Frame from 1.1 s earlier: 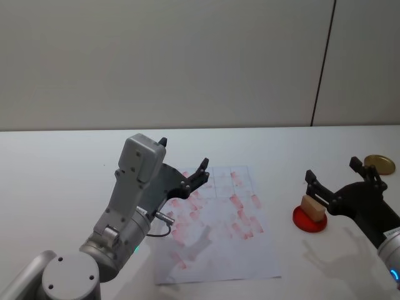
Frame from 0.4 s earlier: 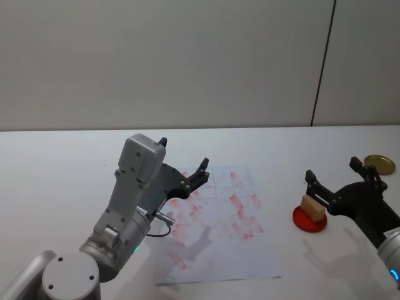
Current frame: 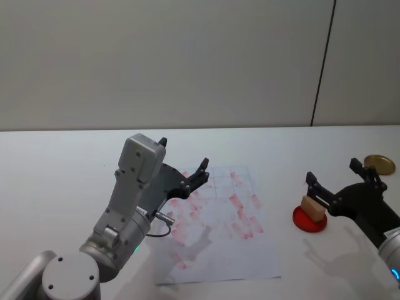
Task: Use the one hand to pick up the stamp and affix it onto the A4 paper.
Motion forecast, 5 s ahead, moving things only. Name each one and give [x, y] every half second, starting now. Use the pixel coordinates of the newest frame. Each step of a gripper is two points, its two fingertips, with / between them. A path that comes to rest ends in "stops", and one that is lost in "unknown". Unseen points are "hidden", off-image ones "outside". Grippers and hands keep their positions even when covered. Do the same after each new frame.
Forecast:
wooden block stamp: [313, 208] [311, 208] [311, 208] [312, 208] [314, 207] [316, 205] [317, 202] [300, 194] [272, 194] [248, 204] [230, 216]
robot's right gripper: [307, 177]/[348, 164] [309, 191]/[347, 177] [304, 204]/[340, 190] [300, 209]/[334, 197] [298, 210]/[329, 199] [307, 206]/[323, 201] [313, 201]/[321, 199] [299, 193]/[307, 189] [269, 194]/[277, 190] [244, 203]/[251, 198] [227, 218]/[234, 212]

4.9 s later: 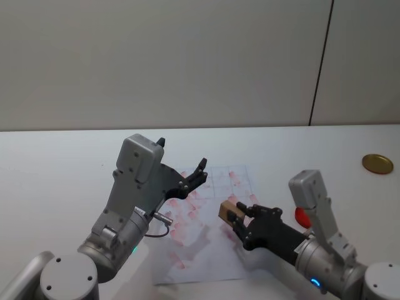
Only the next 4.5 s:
wooden block stamp: [231, 214] [227, 225] [228, 230] [229, 226] [242, 207] [270, 194] [293, 194] [306, 200] [315, 204] [317, 205]
robot's right gripper: [229, 215]/[236, 210] [224, 226]/[231, 220] [224, 231]/[230, 225] [223, 232]/[229, 227] [233, 211]/[239, 206] [265, 193]/[273, 188] [296, 193]/[304, 189] [309, 199]/[316, 196] [308, 205]/[321, 199] [301, 201]/[329, 188]

